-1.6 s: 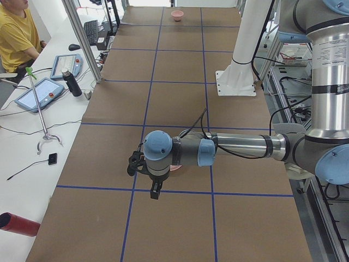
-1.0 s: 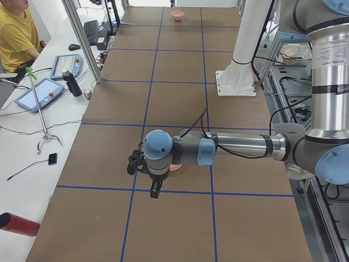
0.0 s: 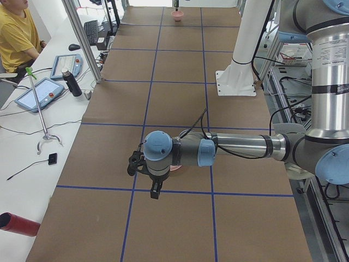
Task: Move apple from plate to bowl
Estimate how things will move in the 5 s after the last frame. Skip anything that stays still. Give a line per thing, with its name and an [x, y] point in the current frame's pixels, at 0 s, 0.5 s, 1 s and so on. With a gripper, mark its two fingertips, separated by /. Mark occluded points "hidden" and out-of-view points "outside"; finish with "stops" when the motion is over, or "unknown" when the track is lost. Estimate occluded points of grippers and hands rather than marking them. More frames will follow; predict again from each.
small pink bowl: [177, 15] [178, 16] [179, 16] [176, 17] [168, 20] [160, 25] [159, 47] [162, 61] [165, 73] [167, 79] [167, 79]
right gripper: [177, 12]/[177, 10] [178, 12]/[178, 11] [178, 13]/[179, 12] [175, 13]/[175, 12] [168, 17]/[169, 16] [161, 22]/[162, 21] [162, 43]/[163, 42] [165, 57]/[166, 56] [169, 69]/[171, 67] [167, 70]/[170, 68] [160, 59]/[165, 55]

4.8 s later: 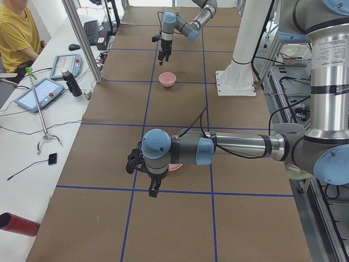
red and yellow apple: hidden hidden [166, 153] [166, 153] [166, 153] [166, 153] [166, 153] [166, 153] [165, 148] [163, 125] [161, 97]
left gripper: [152, 197]/[154, 191] [148, 187]/[150, 181] [143, 177]/[146, 171] [144, 170]/[147, 163] [149, 165]/[153, 158] [154, 160]/[158, 153] [158, 159]/[161, 151] [160, 162]/[163, 153] [159, 156]/[163, 147] [159, 130]/[162, 123] [159, 99]/[162, 93]
right gripper: [161, 65]/[167, 61] [158, 50]/[162, 46] [156, 35]/[157, 32] outside outside outside outside outside outside outside outside

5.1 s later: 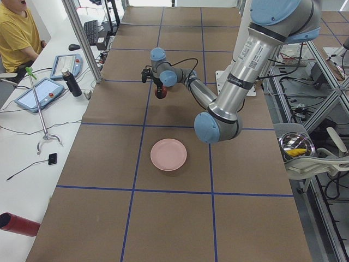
red and yellow apple: [161, 92] [163, 87] [166, 82] [167, 78] [167, 78] hidden hidden [167, 78] stops
left gripper: [159, 93]/[161, 88] [163, 89]/[164, 84] [166, 84]/[167, 79] [168, 80]/[168, 76] [168, 80]/[168, 74] [162, 95]/[163, 89] [153, 116]/[155, 111] [146, 153]/[149, 146] [150, 181]/[153, 174] [152, 191]/[154, 183] [153, 196]/[155, 189]

